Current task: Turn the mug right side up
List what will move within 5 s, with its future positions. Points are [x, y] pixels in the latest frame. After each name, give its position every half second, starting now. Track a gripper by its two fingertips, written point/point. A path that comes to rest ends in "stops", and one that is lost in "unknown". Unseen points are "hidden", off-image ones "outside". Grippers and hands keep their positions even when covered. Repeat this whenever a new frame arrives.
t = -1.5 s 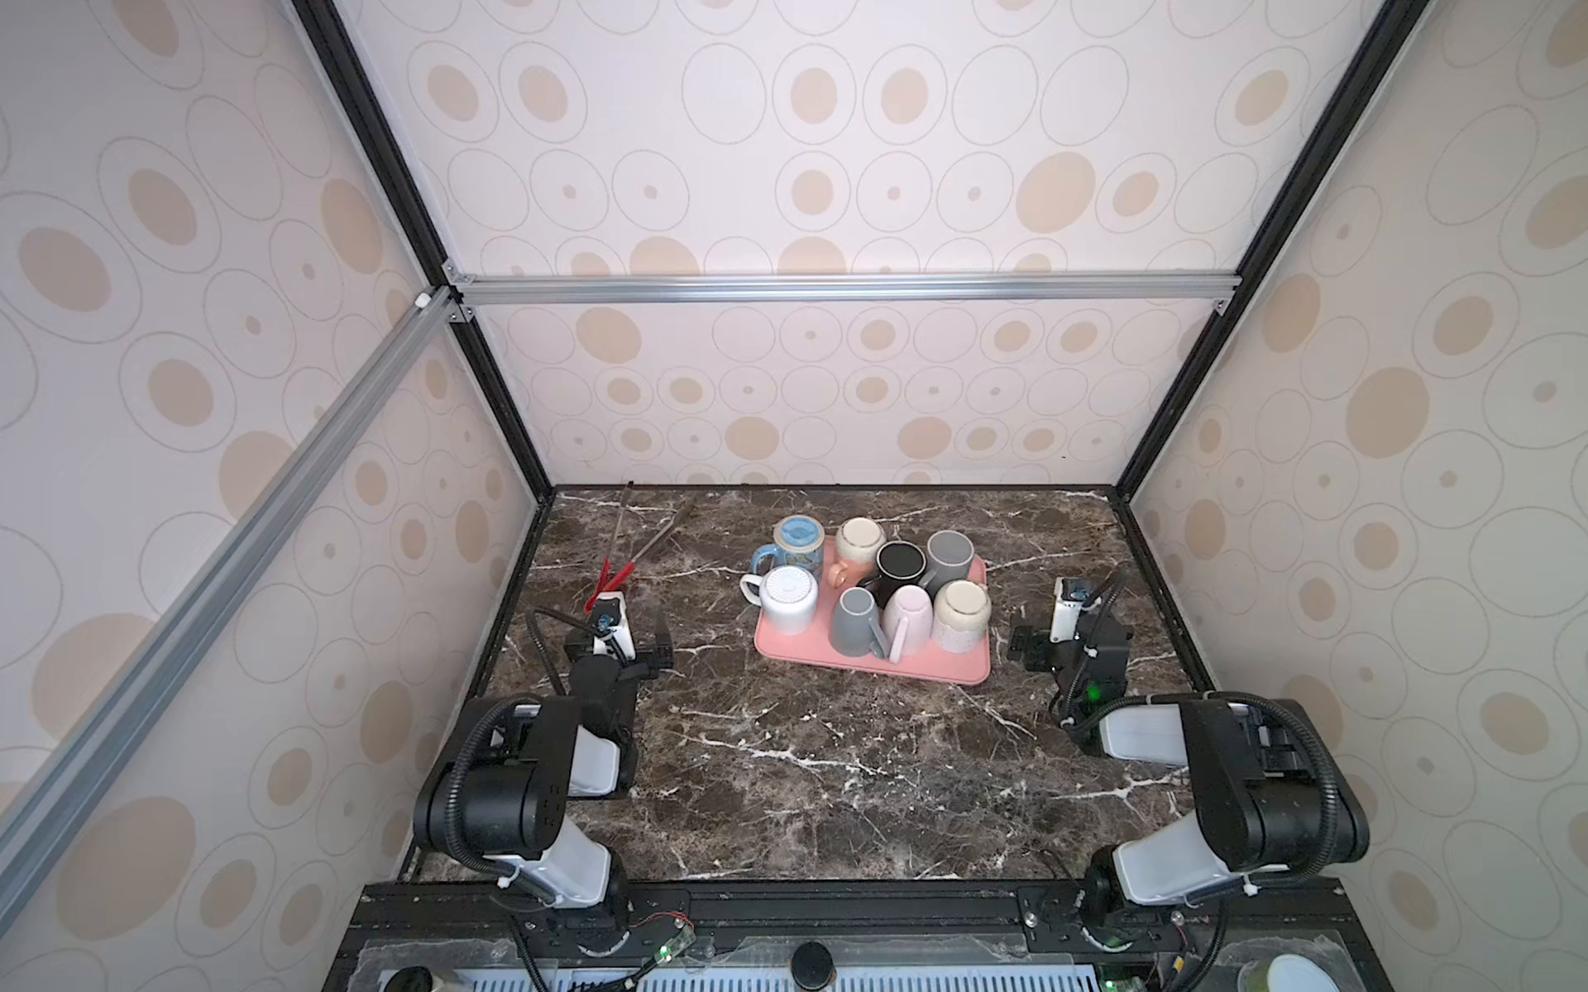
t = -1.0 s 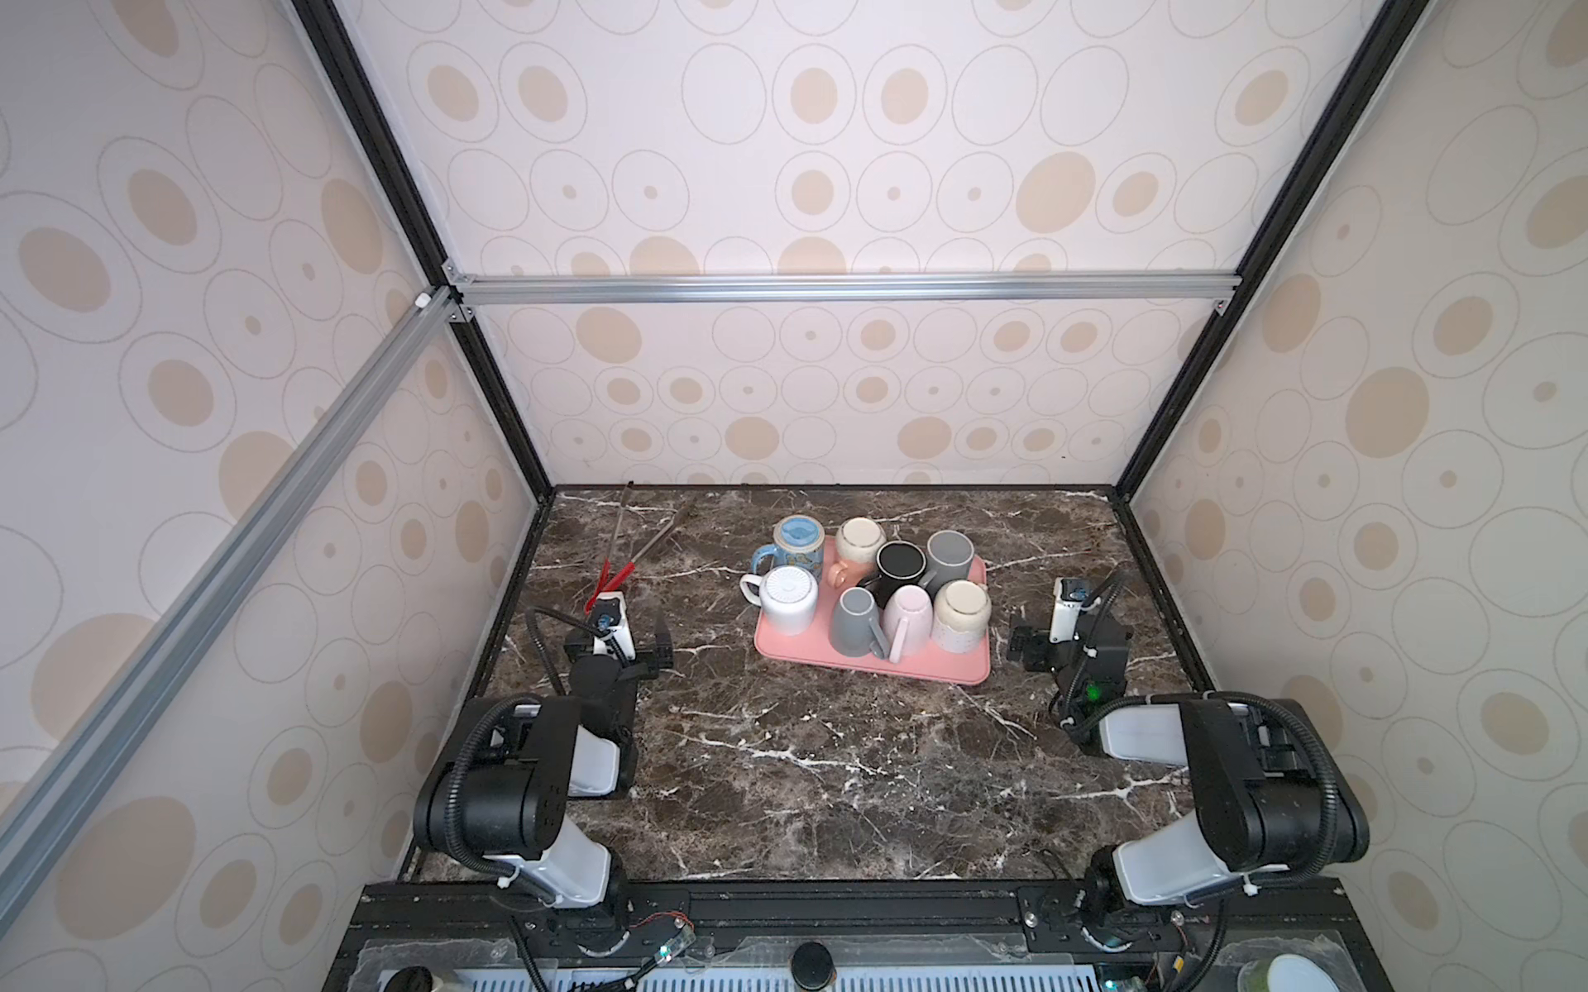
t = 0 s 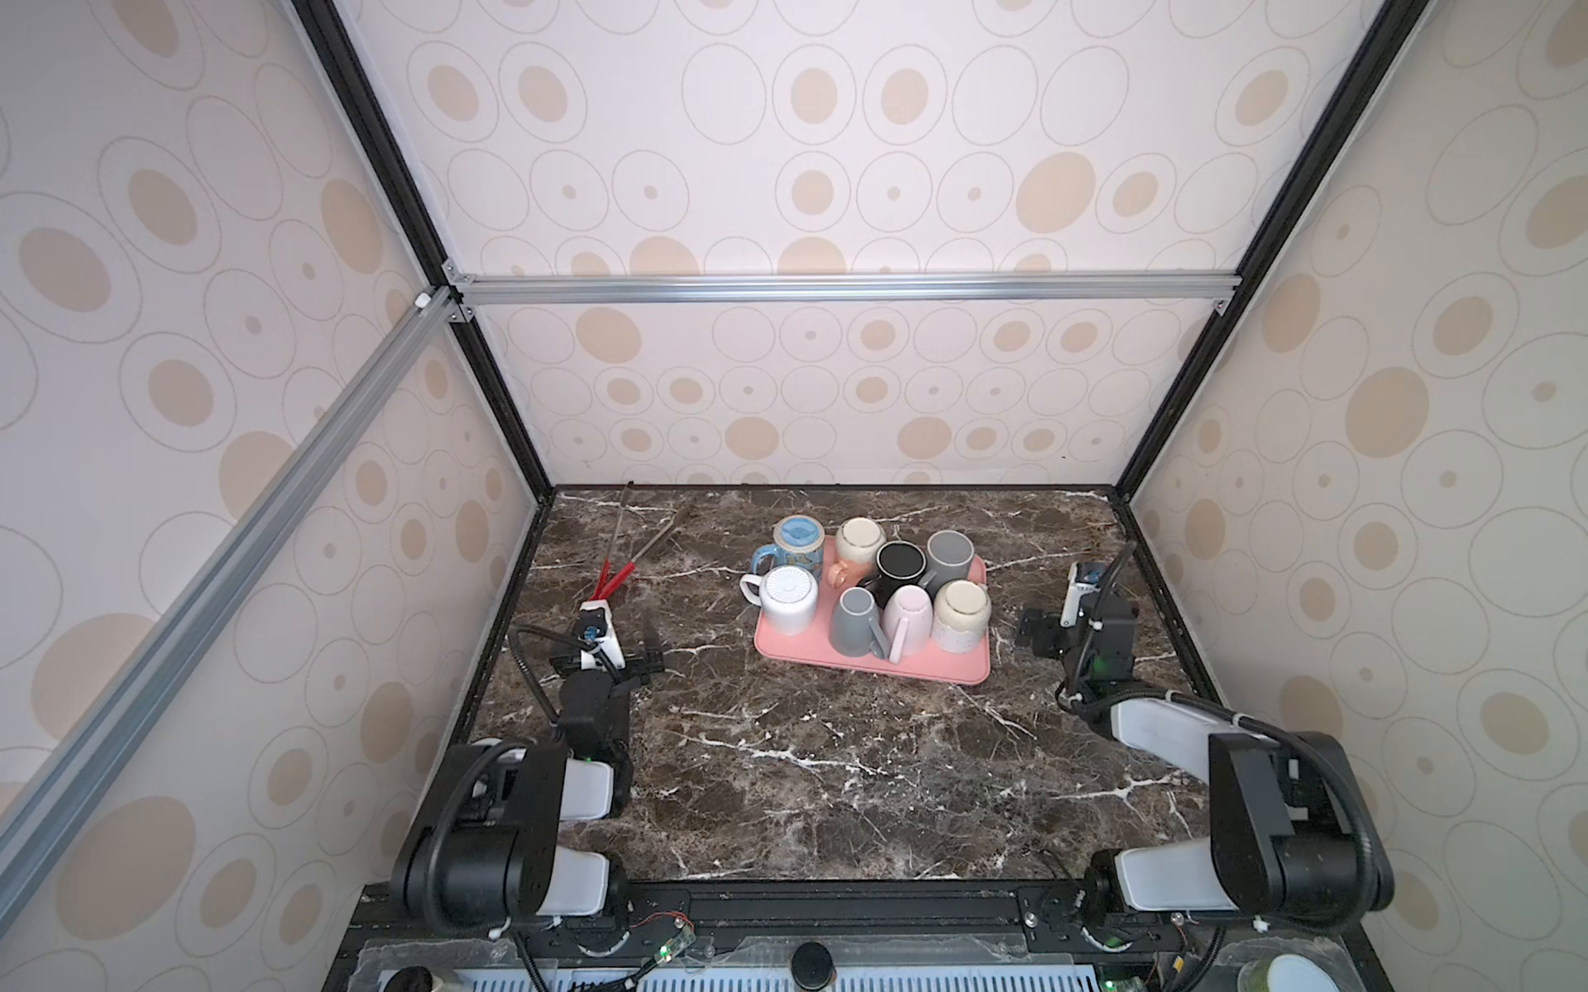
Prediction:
pink tray: [876, 608] [876, 608] [876, 608] [878, 605] [918, 613] [978, 622] [1018, 628] stops
pale pink mug: [906, 620] [906, 620] [906, 620] [906, 618] [933, 622] [980, 625] [1002, 624] [1012, 632] stops
tall blue-grey mug: [856, 622] [856, 622] [856, 622] [854, 618] [883, 608] [938, 598] [967, 594] [973, 608] stops
white mug: [787, 598] [787, 598] [787, 598] [787, 590] [829, 568] [901, 548] [949, 551] stops
blue patterned mug: [794, 546] [794, 546] [794, 546] [799, 541] [854, 523] [940, 516] [990, 520] stops
cream and orange mug: [856, 548] [856, 548] [856, 548] [858, 546] [908, 541] [988, 548] [1028, 557] stops
black mug: [896, 570] [896, 570] [896, 570] [898, 568] [940, 573] [1007, 585] [1049, 596] stops
wide grey mug: [948, 560] [948, 560] [948, 560] [948, 558] [992, 578] [1060, 603] [1099, 615] hidden hidden hidden hidden
large cream mug: [960, 615] [960, 615] [960, 615] [960, 615] [988, 632] [1027, 655] [1048, 662] [1062, 672] stops
robot's left gripper: [583, 622]/[647, 613] [640, 609]/[673, 593] [738, 644]/[750, 635] [762, 633]/[765, 629] [796, 599]/[797, 598] [862, 565]/[864, 564] [899, 566]/[900, 565] [888, 572]/[898, 570] [974, 630]/[992, 645] [976, 638]/[991, 650] [994, 653]/[1007, 665]
robot's right gripper: [1027, 607]/[1087, 614] [1010, 644]/[1039, 657] [982, 652]/[1002, 666] [981, 663]/[983, 664] [1000, 690]/[1000, 690] [1029, 714]/[1030, 715] [1022, 677]/[1049, 690] [1020, 640]/[1047, 651] [1028, 622]/[1053, 633] [1025, 638]/[1049, 650] [1025, 640]/[1049, 653]

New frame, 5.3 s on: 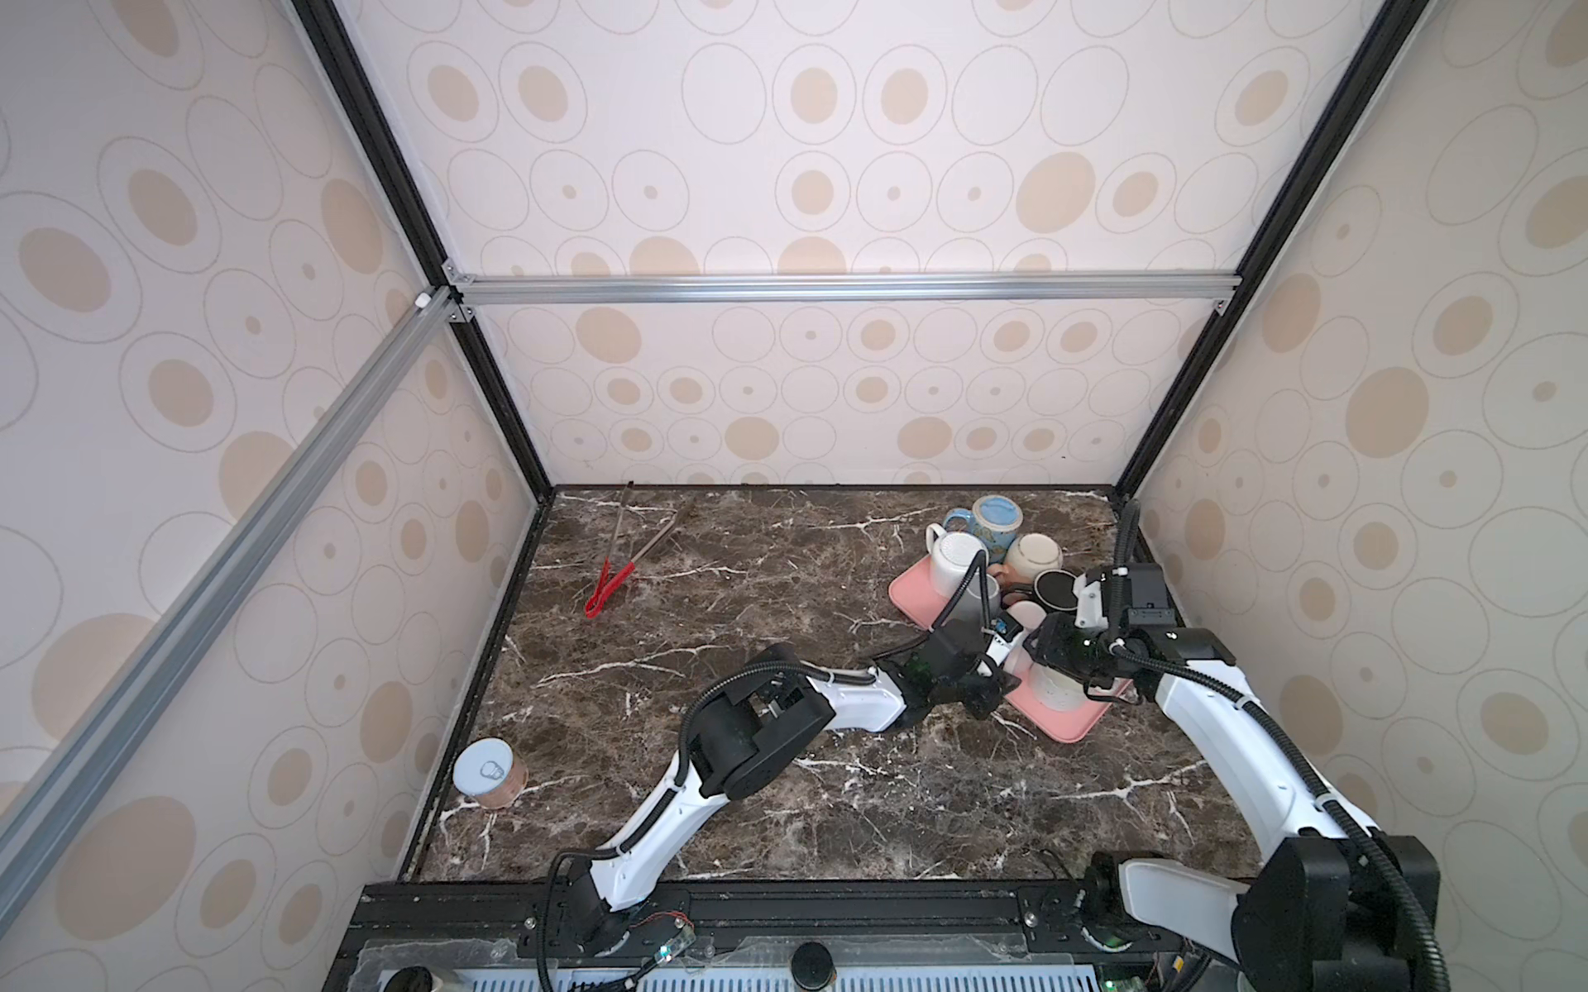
pale pink mug: [1017, 632] [1016, 630] [1015, 627] [1017, 627] [1013, 626] [1008, 624] [1000, 627] [950, 660] [940, 724] stops
robot's left gripper: [1008, 668]/[1021, 680] [997, 647]/[1011, 656] [988, 651]/[1003, 660] [995, 636]/[1010, 645] [1000, 633]/[1006, 637] [991, 638]/[997, 641] [988, 634]/[994, 638] [989, 636]/[989, 636] [962, 634]/[962, 634] [906, 677]/[922, 684] [910, 713]/[930, 722]
robot's right gripper: [1027, 642]/[1052, 654] [1027, 647]/[1050, 660] [1024, 648]/[1047, 661] [1025, 650]/[1048, 662] [1027, 652]/[1051, 664] [1035, 643]/[1056, 654] [1027, 637]/[1046, 648] [1017, 640]/[1034, 651] [989, 656]/[1011, 667] [977, 736]/[997, 746] [959, 737]/[978, 749]

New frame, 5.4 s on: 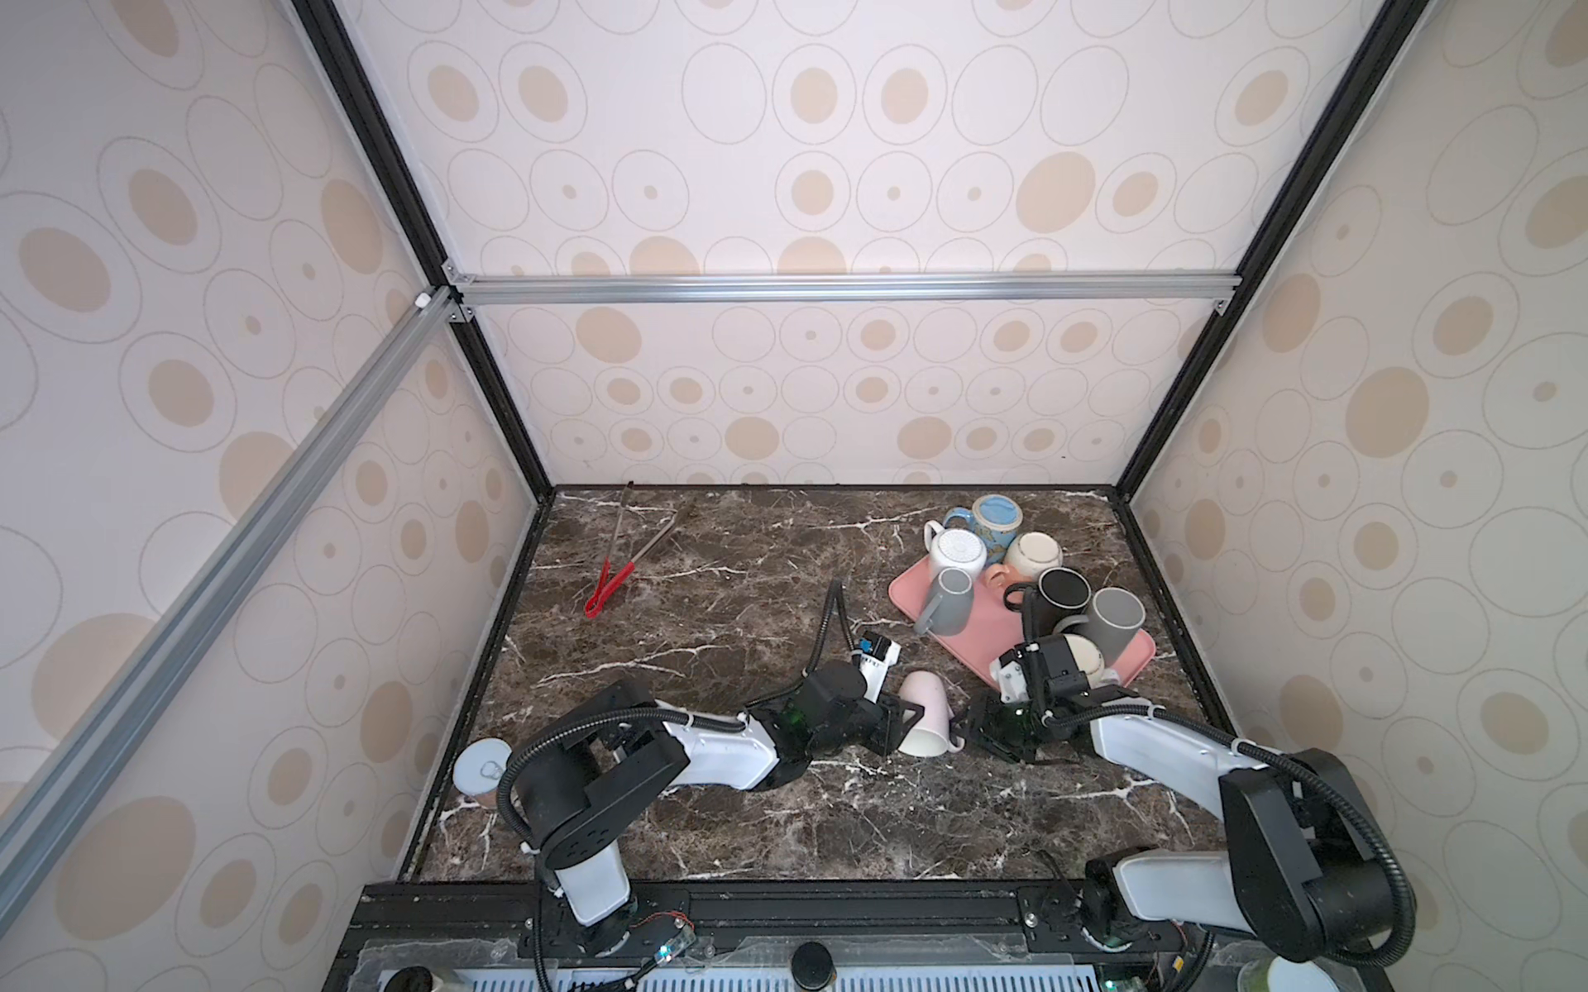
pale pink mug: [925, 714] [906, 704] [911, 689] [918, 650] [893, 559] [874, 539] [858, 541] [854, 548] stops
robot's left gripper: [906, 708]/[926, 716] [882, 688]/[897, 692] [860, 711]/[876, 713] [850, 710]/[866, 714] [861, 645]/[883, 658] [846, 598]/[874, 618] [850, 594]/[875, 612] [838, 586]/[859, 598] [845, 588]/[864, 597] [860, 586]/[864, 588] [854, 583]/[859, 585]
robot's right gripper: [949, 728]/[968, 740] [931, 719]/[948, 733] [918, 725]/[921, 728] [921, 688]/[923, 689] [902, 582]/[904, 583] [871, 574]/[873, 574] [869, 567]/[872, 568] [857, 579]/[859, 581] [852, 584]/[854, 585] [858, 580]/[860, 582] [851, 579]/[867, 586]

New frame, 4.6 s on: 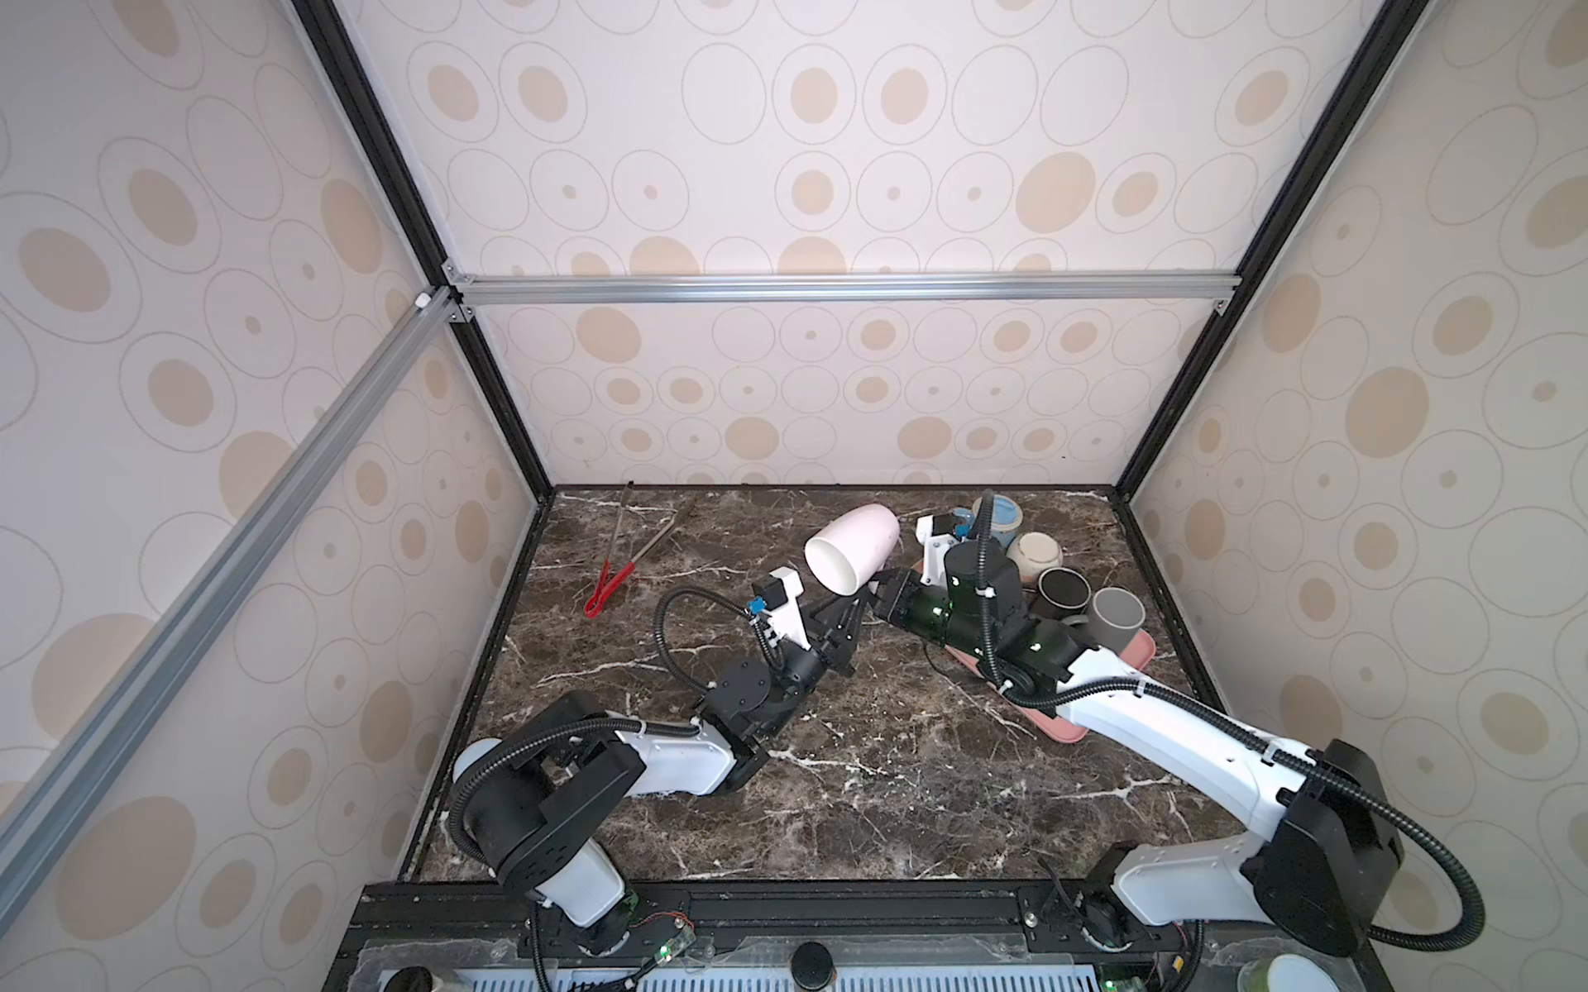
pale pink mug: [851, 551] [841, 548] [826, 575] [782, 516] [757, 539] [742, 538] [731, 533] stops
robot's left gripper: [860, 587]/[864, 588] [852, 584]/[856, 586] [831, 606]/[836, 607] [777, 551]/[783, 551] [752, 565]/[758, 565] [725, 551]/[731, 551] [715, 540]/[736, 541] [721, 522]/[748, 525] [848, 588]/[876, 612] [919, 595]/[942, 618] [923, 604]/[941, 619]
robot's right gripper: [858, 582]/[860, 583] [853, 583]/[871, 591] [864, 591]/[885, 595] [916, 592]/[939, 599] [918, 609]/[942, 616] [925, 620]/[949, 627] [927, 624]/[952, 631] [937, 605]/[968, 607] [977, 619]/[1007, 628] [996, 635]/[1026, 645] [992, 653]/[1021, 663]

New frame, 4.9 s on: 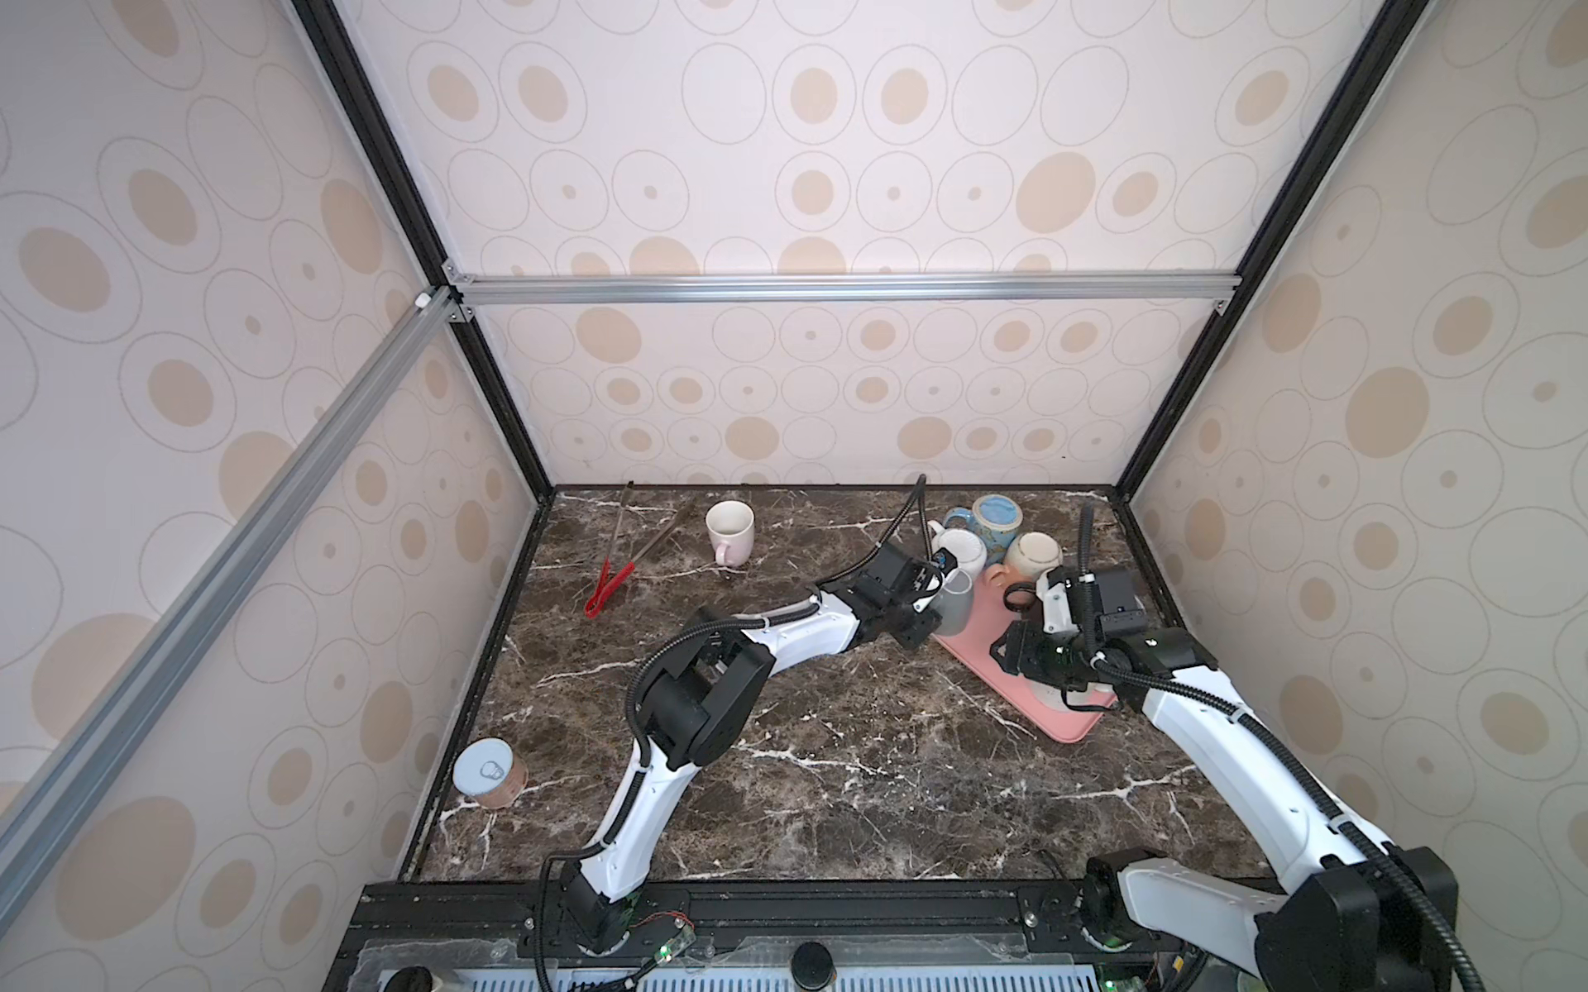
tall blue-grey mug: [950, 603] [954, 602] [957, 600] [952, 604] [946, 611] [913, 546] [873, 464] [784, 417] [762, 427] [754, 436] [745, 445]
robot's left gripper: [920, 605]/[940, 622] [934, 601]/[943, 608] [935, 604]/[940, 608] [934, 614]/[939, 617] [932, 621]/[936, 624] [893, 589]/[897, 590] [854, 494]/[857, 496] [772, 461]/[775, 464] [749, 471]/[750, 473] [744, 479]/[744, 481] [745, 488]/[745, 490]
robot's right gripper: [994, 649]/[1023, 660] [987, 653]/[1015, 663] [985, 655]/[1012, 665] [987, 653]/[1012, 662] [984, 644]/[1006, 654] [974, 620]/[989, 630] [945, 553]/[952, 558] [852, 530]/[855, 527] [811, 515]/[811, 509] [783, 503]/[781, 495] [768, 497]/[766, 492]

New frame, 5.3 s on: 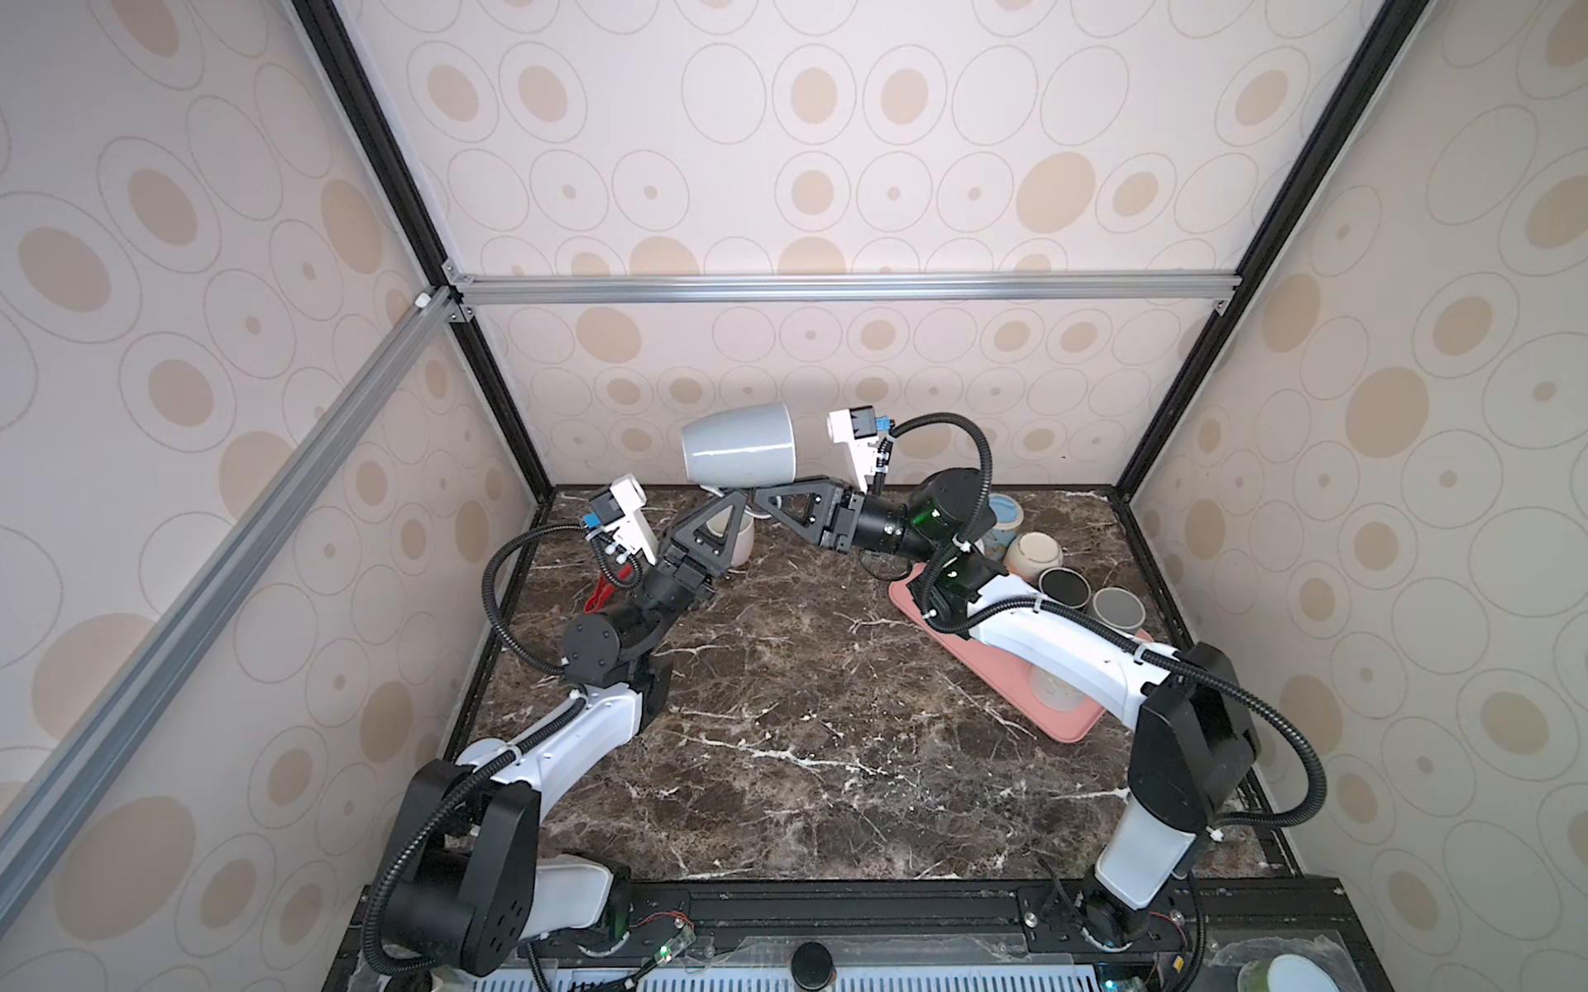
tall blue-grey mug: [739, 449] [734, 446] [730, 449] [732, 457] [758, 458] [793, 468] [808, 504] [800, 531] [793, 533] [786, 534] [777, 536]
robot's left gripper: [742, 494]/[741, 497] [742, 494]/[742, 496] [742, 494]/[742, 499] [729, 508]/[733, 515] [706, 524]/[722, 527] [677, 520]/[705, 518] [678, 538]/[706, 536] stops
robot's right gripper: [757, 498]/[756, 496] [753, 496]/[752, 495] [749, 497]/[749, 496] [748, 502]/[749, 501] [771, 498]/[775, 497] [805, 506]/[812, 505] [815, 536]/[821, 535] [803, 555]/[809, 554] [796, 558]/[802, 557] [787, 552]/[799, 550] [774, 554]/[792, 552]

